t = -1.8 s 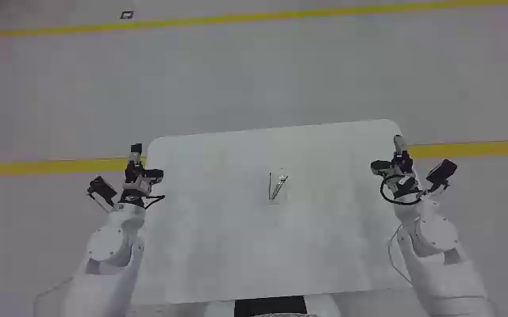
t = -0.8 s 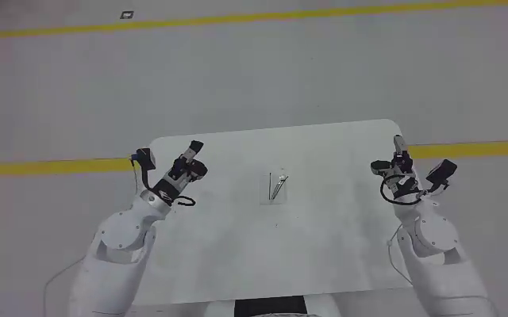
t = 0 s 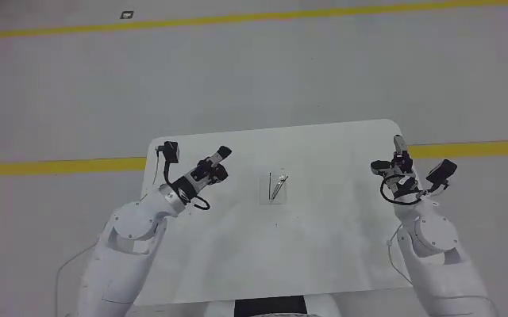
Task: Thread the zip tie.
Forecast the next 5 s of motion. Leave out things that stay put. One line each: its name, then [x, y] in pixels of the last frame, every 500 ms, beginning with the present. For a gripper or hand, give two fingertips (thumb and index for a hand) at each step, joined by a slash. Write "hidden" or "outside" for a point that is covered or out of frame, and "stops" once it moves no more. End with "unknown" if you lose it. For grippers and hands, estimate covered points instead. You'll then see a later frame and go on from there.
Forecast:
robot's left gripper: [219, 167]/[225, 148] [236, 177]/[262, 175] [240, 176]/[270, 181] [253, 176]/[288, 186] [253, 176]/[288, 187] [255, 176]/[289, 189] [262, 180]/[296, 194] [265, 182]/[298, 196] stops

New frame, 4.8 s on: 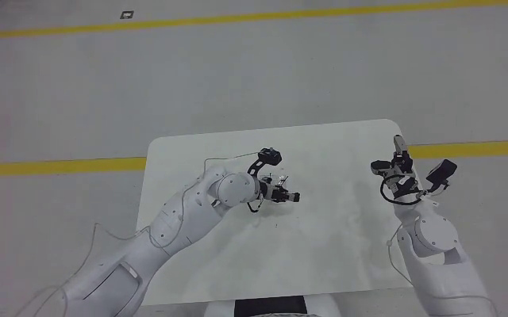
robot's left gripper: [263, 185]/[296, 200] [264, 184]/[297, 199] [265, 184]/[297, 201] [265, 184]/[295, 199] [269, 187]/[285, 195] [272, 188]/[280, 192] [271, 187]/[278, 191] [273, 186]/[280, 191] [273, 187]/[279, 191] [276, 186]/[277, 186] [278, 191]/[278, 192]

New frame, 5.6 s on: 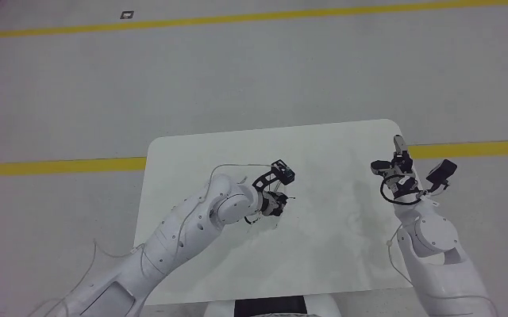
black zip tie: [280, 200] [279, 198] [278, 197] [271, 193] [269, 193] [263, 194] stops
robot's left gripper: [280, 205]/[280, 205] [280, 205]/[280, 205] [276, 202]/[276, 202] [267, 186]/[267, 186] [266, 185]/[266, 185] [261, 187]/[261, 187] stops
robot's right gripper: [397, 138]/[373, 165] [397, 138]/[373, 165] [397, 138]/[373, 165] [397, 138]/[373, 165] [397, 138]/[373, 165] [397, 138]/[373, 165] [396, 138]/[373, 165] [337, 142]/[334, 174] [320, 155]/[323, 186] [293, 175]/[299, 205] [287, 179]/[292, 208]

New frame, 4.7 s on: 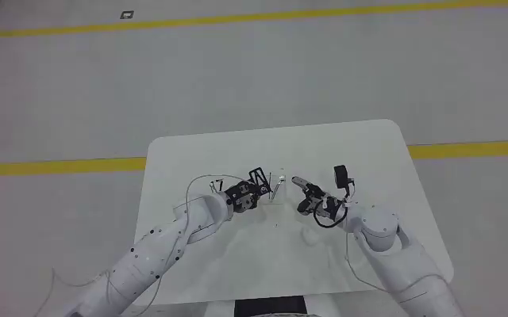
robot's right gripper: [289, 177]/[296, 206] [282, 183]/[286, 214] [277, 184]/[280, 215] [276, 184]/[279, 216] [276, 184]/[279, 216] [274, 182]/[274, 215] [271, 181]/[271, 201] [270, 185]/[270, 194] [267, 186]/[267, 192] stops

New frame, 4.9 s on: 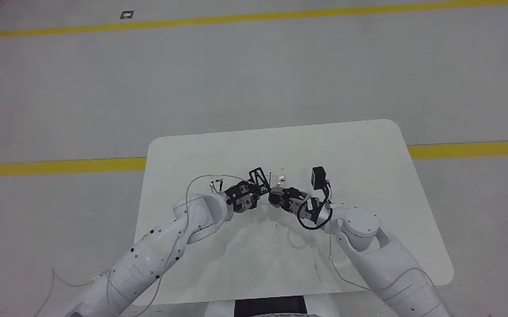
black zip tie: [259, 195] [259, 194] [260, 192] [263, 190] [270, 187] [282, 182] [284, 184] [287, 185] [280, 190] [273, 195] [266, 199]
robot's left gripper: [259, 187]/[259, 188] [259, 187]/[259, 188] [259, 187]/[259, 188] [258, 187]/[259, 188] [247, 169]/[264, 209] [241, 170]/[265, 208] [239, 172]/[263, 207] [243, 177]/[264, 192] [240, 180]/[258, 184] [250, 196]/[255, 187] [248, 203]/[251, 190]
robot's right gripper: [265, 188]/[265, 191] [265, 188]/[265, 191] [265, 189]/[265, 190] [265, 189]/[265, 190] [271, 186]/[271, 187] [280, 183]/[280, 183] [280, 183]/[280, 184] [286, 186]/[286, 186] [285, 188]/[285, 188] [277, 198]/[276, 198] [273, 201]/[273, 201]

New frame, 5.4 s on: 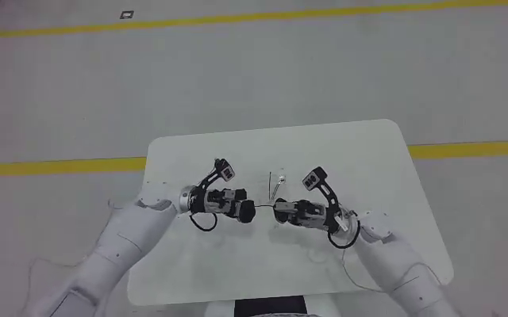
black zip tie: [262, 206] [256, 205] [254, 204] [254, 205] [254, 205] [252, 204] [256, 208] [257, 211] [257, 213] stops
robot's left gripper: [250, 212]/[239, 192] [255, 213]/[246, 194] [256, 217]/[248, 196] [258, 218]/[250, 196] [257, 220]/[250, 197] [257, 218]/[248, 194] [259, 213]/[257, 203] [259, 210]/[259, 208] [260, 214]/[260, 211] stops
robot's right gripper: [269, 207]/[268, 207] [263, 206]/[263, 206] [260, 206]/[260, 206] [259, 207]/[258, 207] [259, 204]/[259, 204] [257, 204]/[256, 204] [261, 208]/[261, 208] [262, 212]/[262, 213] [261, 214]/[261, 214] stops

